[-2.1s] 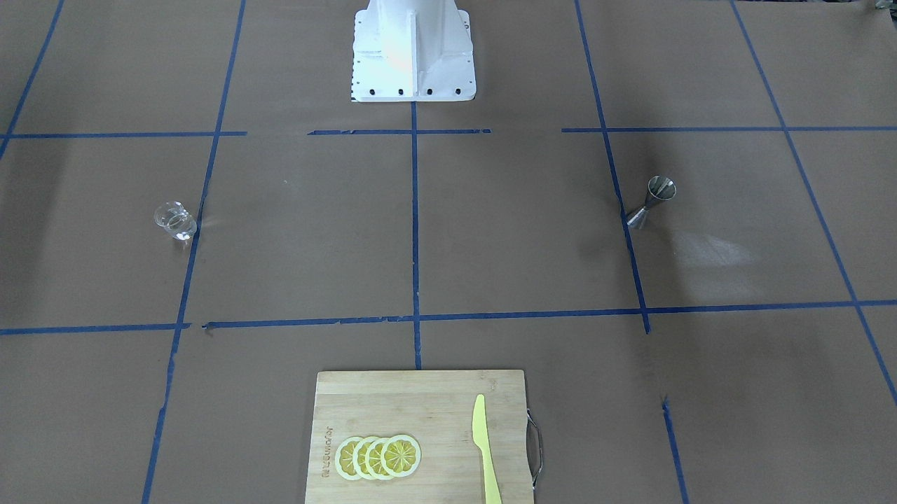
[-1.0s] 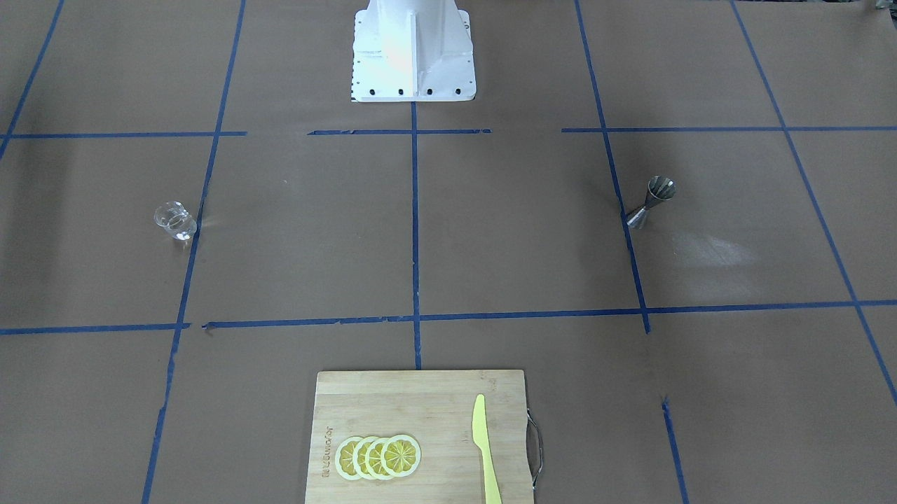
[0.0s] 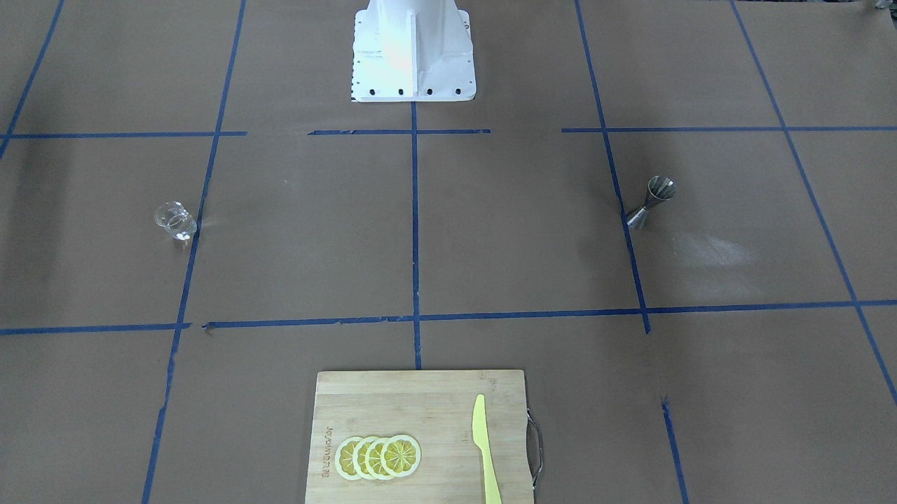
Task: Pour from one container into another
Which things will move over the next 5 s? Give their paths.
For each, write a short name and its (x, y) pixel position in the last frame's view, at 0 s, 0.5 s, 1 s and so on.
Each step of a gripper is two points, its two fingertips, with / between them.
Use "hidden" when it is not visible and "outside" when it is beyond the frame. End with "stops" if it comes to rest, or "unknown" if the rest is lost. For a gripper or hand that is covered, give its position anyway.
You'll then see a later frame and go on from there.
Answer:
robot's left gripper: outside outside outside/(859, 144) (888, 137)/(820, 116) (842, 151)/(779, 140) (787, 170)/(730, 170) (742, 177)/(688, 177) (704, 187)/(653, 186) (682, 190)/(633, 189) (680, 193)/(633, 191) (680, 199)/(632, 197)

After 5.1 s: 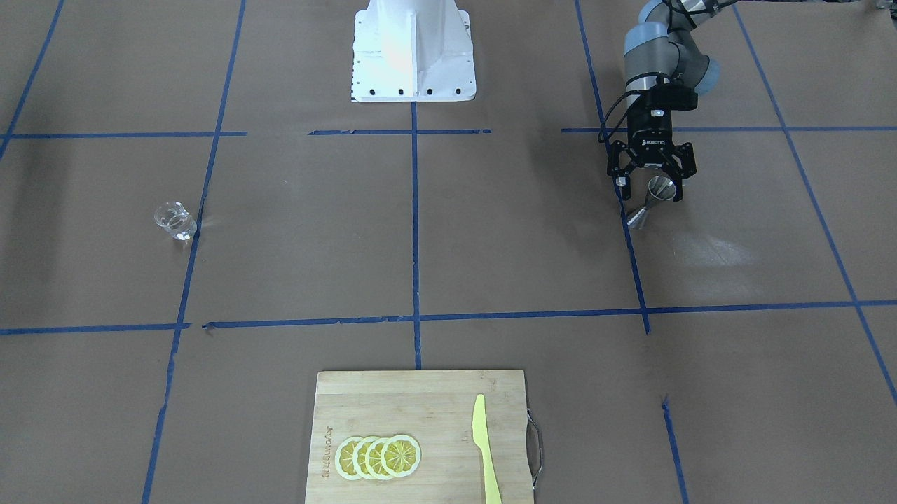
steel double-cone jigger: (650, 203) (650, 203) (650, 203) (650, 203) (650, 203) (650, 203) (649, 198) (647, 193) (634, 185) (579, 168) (525, 150)
robot's left gripper: (677, 202)/(629, 201) (670, 209)/(625, 208) (669, 211)/(628, 211) (661, 215)/(634, 214) (660, 215)/(636, 215) (659, 216)/(638, 215) (658, 216)/(641, 216) (655, 216)/(645, 215) (645, 201)/(634, 199) (595, 182)/(585, 178) (515, 168)/(506, 161)

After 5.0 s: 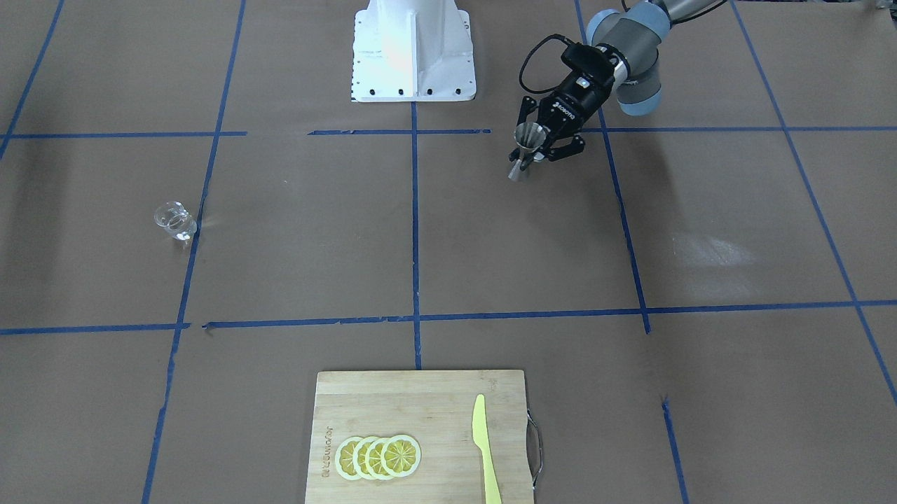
steel double-cone jigger: (524, 150) (476, 159) (428, 167) (378, 177) (384, 179) (389, 181) (393, 182) (401, 173) (409, 163) stops
robot's left gripper: (514, 168)/(505, 161) (445, 173)/(440, 164) (395, 194)/(392, 184) (375, 198)/(373, 187) (379, 199)/(376, 188) (389, 202)/(386, 191) (391, 202)/(388, 191) (399, 186)/(396, 175) stops
robot's right gripper: outside outside outside outside (24, 152)/outside (111, 150)/(57, 152) (161, 159)/(107, 160) (186, 157)/(133, 159) (189, 173)/(137, 174) (186, 195)/(135, 197) (195, 203)/(144, 205)

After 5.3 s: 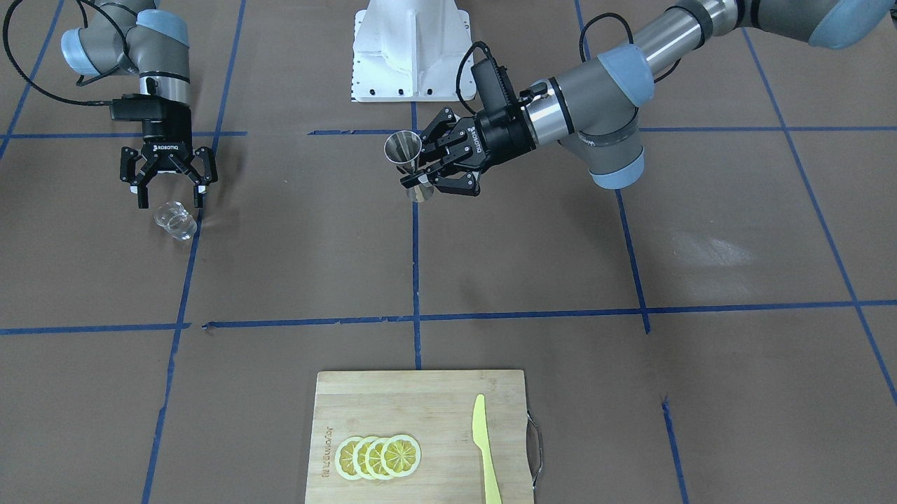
small clear glass cup: (175, 220) (175, 220) (175, 220) (175, 220) (175, 220) (174, 220) (173, 220) (164, 215) (179, 210) (220, 204) (262, 199)
robot's right gripper: (199, 211)/(148, 211) (207, 219)/(156, 219) (203, 222)/(157, 222) (198, 225)/(152, 224) (193, 228)/(154, 227) (188, 230)/(161, 230) (186, 228)/(159, 228) (177, 226)/(147, 227) (197, 215)/(163, 217) (263, 205)/(229, 211) (287, 202)/(251, 208)

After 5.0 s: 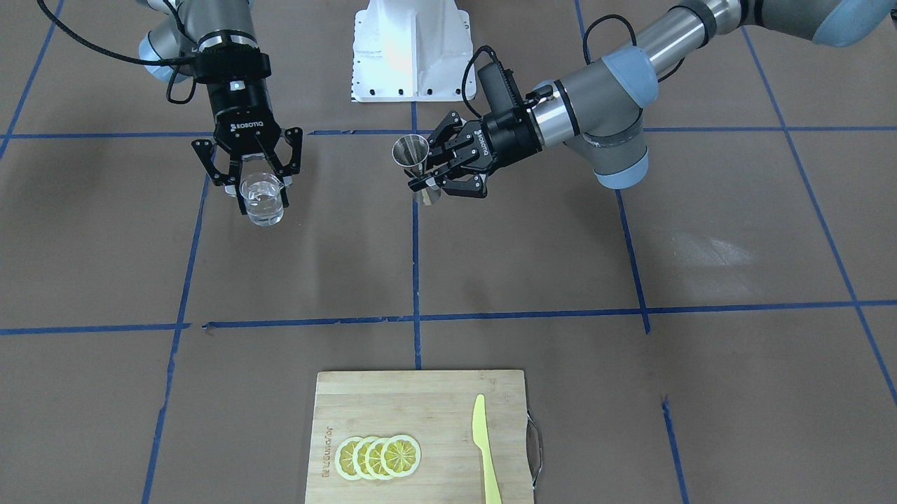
small clear glass cup: (262, 199) (279, 184) (296, 169) (313, 161) (329, 156) (343, 151) (351, 146) (354, 143) (358, 139) (362, 136) (366, 132)
robot's right gripper: (287, 202)/(251, 208) (320, 178)/(281, 182) (325, 175)/(285, 176) (342, 170)/(303, 169) (357, 164)/(321, 163) (361, 162)/(327, 162) (372, 155)/(339, 155) (379, 151)/(347, 150) (377, 150)/(347, 148) (381, 148)/(351, 145) (391, 142)/(364, 137)

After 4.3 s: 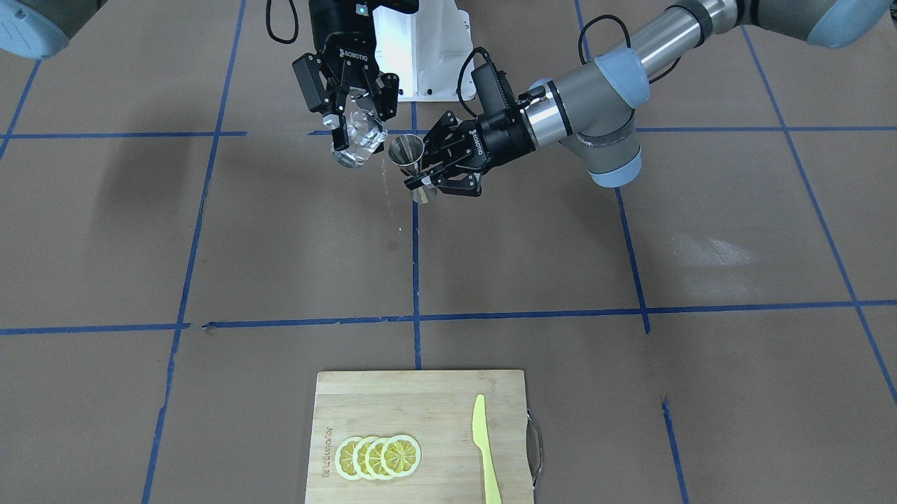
small clear glass cup: (360, 137) (365, 133) (369, 129) (371, 127) (371, 127) (372, 128) (373, 129) (374, 130) (378, 131) stops
robot's right gripper: (378, 149)/(348, 147) (387, 146)/(358, 142) (391, 140)/(364, 134) (388, 140)/(362, 133) (387, 141)/(362, 133) (389, 144)/(365, 136) (389, 144)/(365, 136) (389, 144)/(365, 136) (391, 144)/(367, 135) (399, 141)/(375, 132) (400, 147)/(376, 138)

